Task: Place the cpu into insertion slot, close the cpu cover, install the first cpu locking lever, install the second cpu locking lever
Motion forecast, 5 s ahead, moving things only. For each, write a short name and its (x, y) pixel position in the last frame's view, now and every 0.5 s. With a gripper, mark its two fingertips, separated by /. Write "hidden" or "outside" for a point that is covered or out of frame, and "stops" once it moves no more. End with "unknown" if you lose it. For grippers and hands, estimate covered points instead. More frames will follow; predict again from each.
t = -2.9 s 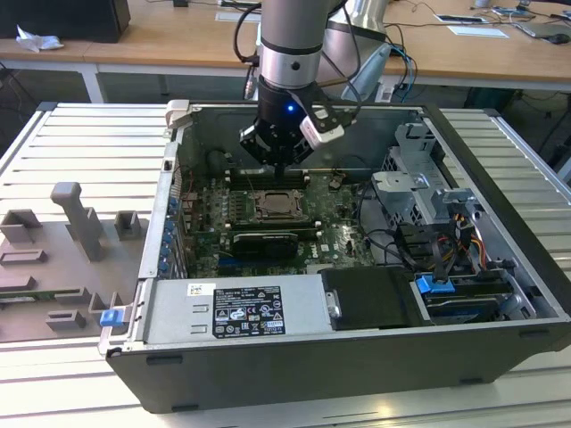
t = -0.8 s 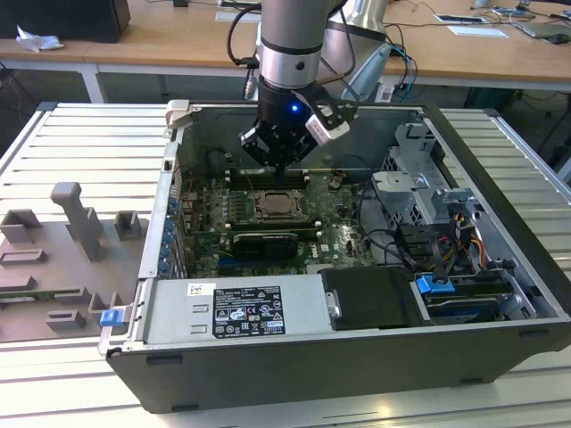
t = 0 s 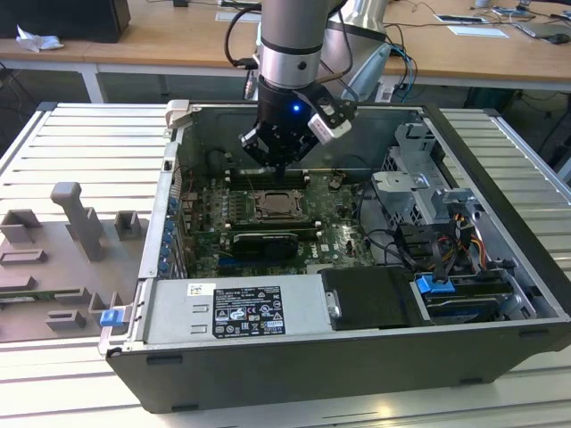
gripper: (278, 183)/(277, 183) (275, 183)/(274, 183) (270, 183)/(270, 183) (270, 184)/(270, 184) (262, 184)/(261, 184) (245, 184)/(244, 184) (237, 180)/(236, 180) (236, 177)/(236, 178) (236, 174)/(236, 174) stops

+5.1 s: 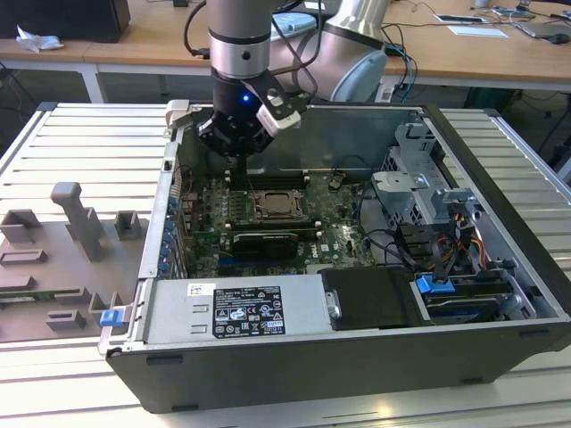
metal CPU locking lever: (251, 182) (251, 182) (251, 182) (251, 182) (251, 182) (254, 182) (263, 183) (271, 184) stops
gripper: (241, 174)/(241, 174) (248, 174)/(247, 174) (248, 175)/(248, 175) (237, 177)/(237, 177) (236, 177)/(236, 177) (236, 174)/(236, 174) (246, 172)/(246, 172) (259, 173)/(259, 173) (264, 173)/(263, 173) (266, 170)/(266, 170) (269, 174)/(269, 174)

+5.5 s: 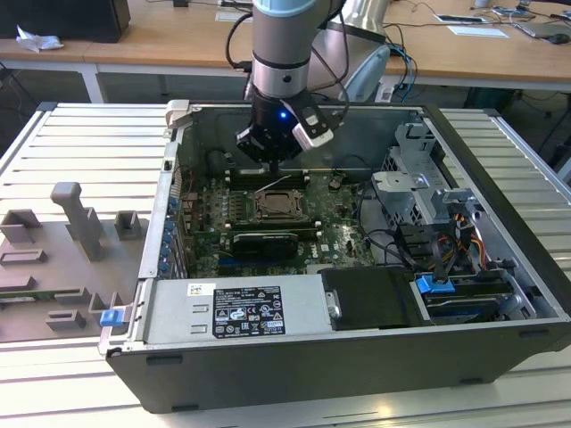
gripper: (272, 176)/(272, 176) (275, 179)/(274, 179) (278, 179)/(278, 179) (282, 180)/(282, 180) (284, 183)/(284, 183) (284, 186)/(284, 186) stops

